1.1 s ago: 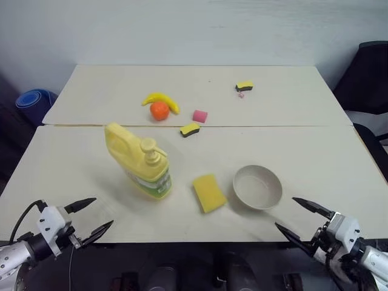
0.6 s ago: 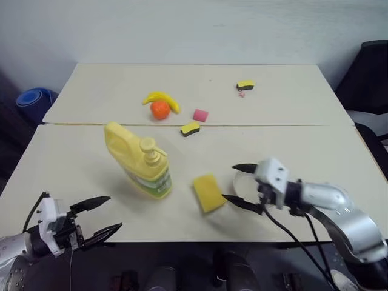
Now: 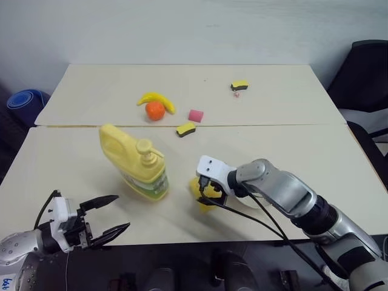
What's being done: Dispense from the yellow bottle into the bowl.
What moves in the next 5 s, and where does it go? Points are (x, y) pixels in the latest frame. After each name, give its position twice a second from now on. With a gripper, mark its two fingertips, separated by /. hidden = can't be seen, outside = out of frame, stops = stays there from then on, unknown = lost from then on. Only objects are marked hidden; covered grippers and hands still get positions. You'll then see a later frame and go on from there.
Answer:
large yellow sponge: (206, 194) (204, 193) (204, 196) (204, 196) (202, 200) (195, 186) (295, 144) (309, 157) (307, 165) (309, 167) (310, 168)
left gripper: (119, 196)/(130, 223) (125, 194)/(136, 221) (126, 187)/(139, 213) (128, 186)/(140, 211) (129, 190)/(140, 217) (129, 188)/(140, 215) (137, 187)/(148, 215) (136, 190)/(145, 220) (130, 196)/(138, 226) (125, 193)/(135, 222) (117, 186)/(126, 211)
right gripper: (196, 200)/(203, 179) (201, 195)/(204, 188) (198, 177)/(201, 171) (198, 194)/(207, 173) (195, 204)/(202, 189) (191, 186)/(194, 182) (288, 144)/(290, 141) (315, 156)/(326, 147) (321, 166)/(339, 149) (276, 186)/(287, 174) (238, 199)/(242, 192)

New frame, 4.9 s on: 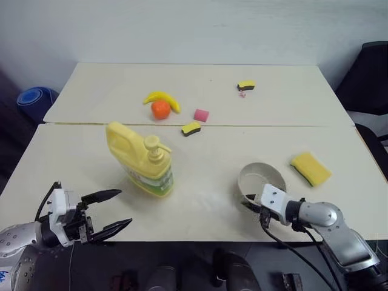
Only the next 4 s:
beige bowl: (262, 184) (235, 161) (206, 165) (199, 164) (195, 167) (193, 165) (204, 164) (231, 169) (244, 171)
left gripper: (122, 191)/(133, 219) (95, 165)/(101, 178) (147, 122)/(149, 126) (163, 126)/(164, 129) (167, 130)/(168, 133) (165, 136)/(166, 139) (158, 132)/(159, 134) (107, 169)/(115, 180) (94, 189)/(107, 208)
right gripper: (241, 202)/(245, 195) (227, 187)/(230, 181) (207, 195)/(207, 188) (201, 197)/(202, 190) (198, 199)/(199, 191) (197, 197)/(198, 189) (204, 193)/(204, 186) (223, 196)/(223, 179) (237, 202)/(238, 173)

